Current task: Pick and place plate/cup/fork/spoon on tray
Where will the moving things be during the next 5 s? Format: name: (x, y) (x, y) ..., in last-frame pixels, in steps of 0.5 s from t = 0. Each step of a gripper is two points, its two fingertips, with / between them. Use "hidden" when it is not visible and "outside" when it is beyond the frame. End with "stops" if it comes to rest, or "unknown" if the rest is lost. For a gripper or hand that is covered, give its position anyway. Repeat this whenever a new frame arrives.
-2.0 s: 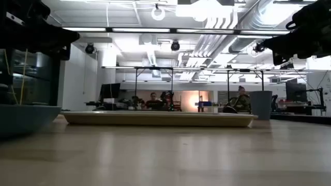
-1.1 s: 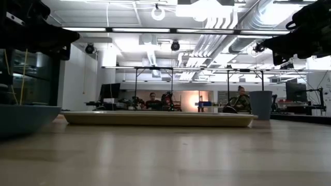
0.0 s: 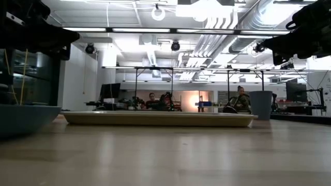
robot's right gripper: (263, 46)/(263, 46) (263, 46)/(263, 46) (263, 46)/(263, 46) (263, 46)/(263, 46) (263, 46)/(263, 46) (263, 10)/(263, 10) (243, 40)/(247, 41) (245, 77)/(255, 73) (250, 90)/(259, 85) (251, 99)/(260, 93) (254, 97)/(255, 97)

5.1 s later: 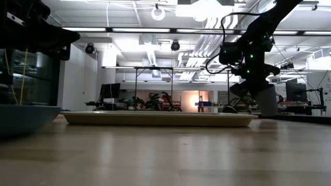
blue-grey cup: (266, 101) (251, 90) (210, 78) (206, 100) stops
robot's right gripper: (254, 96)/(254, 96) (240, 84)/(240, 84) (205, 71)/(205, 71) (200, 93)/(200, 93) (197, 94)/(197, 94) (197, 94)/(198, 94) (196, 94)/(199, 94) (194, 80)/(199, 79) (206, 54)/(209, 55) (218, 4)/(216, 14) (218, 4)/(216, 13)

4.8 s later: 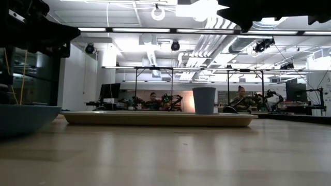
blue-grey plate: (23, 120) (23, 120) (23, 120) (23, 120) (25, 120) (26, 119) (28, 120) (49, 44) (137, 46) (154, 85) (152, 103)
robot's left gripper: (79, 32)/(79, 32) (84, 31)/(80, 26) (91, 47)/(76, 38) (86, 87)/(61, 84) (63, 115)/(32, 116) (65, 126)/(41, 129) (54, 119)/(53, 119) (70, 59)/(70, 59) (138, 35)/(138, 35) (138, 73)/(138, 73) (133, 96)/(133, 96)

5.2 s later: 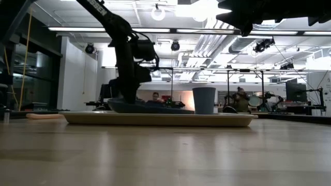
robot's left gripper: (131, 105)/(131, 105) (127, 107)/(129, 108) (125, 94)/(130, 95) (101, 64)/(108, 64) (70, 98)/(76, 100) (62, 110)/(66, 114) (65, 112)/(70, 115) (69, 112)/(74, 115) (69, 114)/(75, 117) (77, 102)/(82, 104) (57, 101)/(60, 105)

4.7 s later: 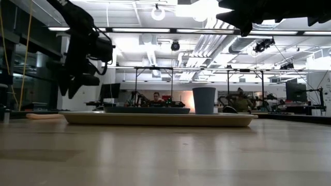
blue-grey plate: (147, 112) (147, 112) (150, 112) (153, 112) stops
beige tray: (159, 119) (159, 119) (163, 119) (167, 119) (170, 119) stops
fork with peach handle: (51, 116) (51, 116) (53, 117) (55, 117) (56, 117) (56, 117) (56, 117) (59, 111) (62, 105) (90, 96) (105, 102)
robot's left gripper: (65, 95)/(70, 98) (55, 108)/(57, 111) (53, 116)/(53, 116) (55, 117)/(55, 117) (59, 100)/(59, 100) (66, 97)/(70, 100) (57, 117)/(67, 121) (64, 120)/(65, 120) (74, 104)/(74, 104) (112, 83)/(113, 83) (116, 99)/(116, 99)

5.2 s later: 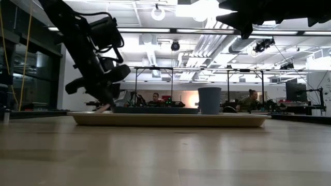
beige tray: (170, 119) (166, 119) (162, 119) stops
fork with peach handle: (108, 106) (104, 111) (101, 115) hidden hidden hidden hidden hidden hidden hidden hidden
robot's left gripper: (112, 104)/(112, 104) (106, 113)/(106, 113) (103, 117)/(107, 117) (104, 112)/(114, 111) (113, 85)/(123, 81) (125, 3)/outside outside stops
robot's right gripper: (219, 8)/(216, 19) (219, 7)/(216, 18) (219, 7)/(216, 18) (219, 7)/(216, 18) (219, 7)/(216, 18) (219, 10)/(216, 21) (219, 9)/(216, 20) (255, 55)/(253, 65) outside outside outside

